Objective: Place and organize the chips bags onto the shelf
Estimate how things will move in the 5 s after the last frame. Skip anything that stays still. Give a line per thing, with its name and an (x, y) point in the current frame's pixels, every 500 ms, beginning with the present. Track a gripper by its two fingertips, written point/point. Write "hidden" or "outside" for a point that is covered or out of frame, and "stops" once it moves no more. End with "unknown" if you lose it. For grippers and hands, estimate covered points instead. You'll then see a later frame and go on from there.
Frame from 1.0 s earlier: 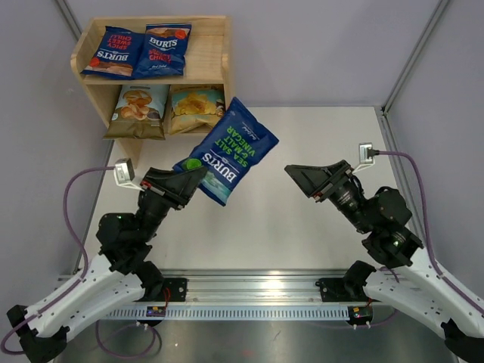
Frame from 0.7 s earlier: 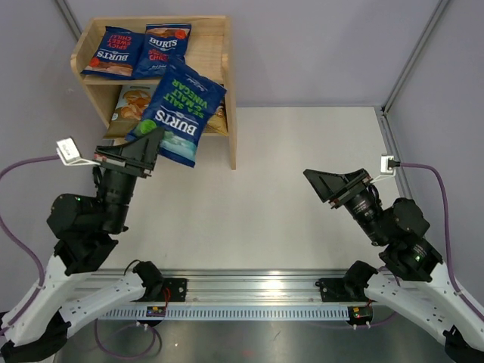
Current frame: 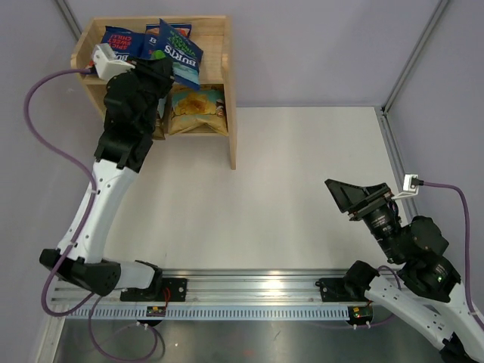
blue Burts sea salt and malt vinegar chips bag: (175, 54) (194, 44) (201, 44) (201, 46) (199, 48) (199, 48) (201, 47) (202, 45) (202, 45) (199, 49) (196, 51)
robot's left gripper: (165, 61)/(167, 58) (182, 49)/(184, 46) (196, 55)/(198, 52) (195, 57)/(203, 46) (184, 62)/(201, 49) (180, 55)/(203, 45) (184, 48)/(212, 45) (187, 42)/(217, 43) (184, 41)/(215, 42) (174, 32)/(204, 26) (173, 38)/(190, 35)
robot's right gripper: (327, 179)/(334, 183) (334, 182)/(340, 186) (334, 183)/(341, 186) (334, 183)/(340, 186) (337, 184)/(343, 187) (334, 184)/(340, 187) (331, 186)/(338, 188) (329, 186)/(335, 189) stops

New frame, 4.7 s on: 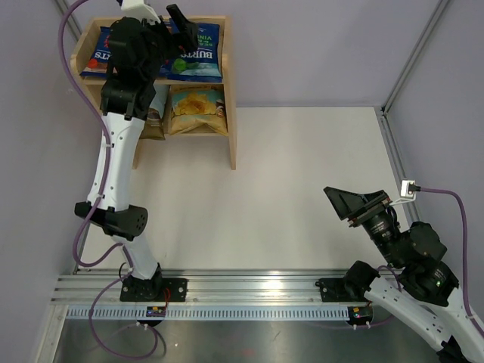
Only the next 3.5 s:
robot's left gripper: (165, 32)/(195, 25) (176, 42)/(191, 40) (185, 46)/(197, 46) (166, 39)/(195, 35) (123, 78)/(157, 72) (127, 169)/(159, 166) (135, 196)/(164, 196) (141, 197)/(169, 198)
robot's right gripper: (326, 187)/(332, 189) (326, 187)/(333, 189) (329, 188)/(336, 190) (312, 184)/(326, 186) (301, 177)/(324, 177) (325, 174)/(356, 176) (334, 184)/(365, 185) (334, 190)/(365, 190)

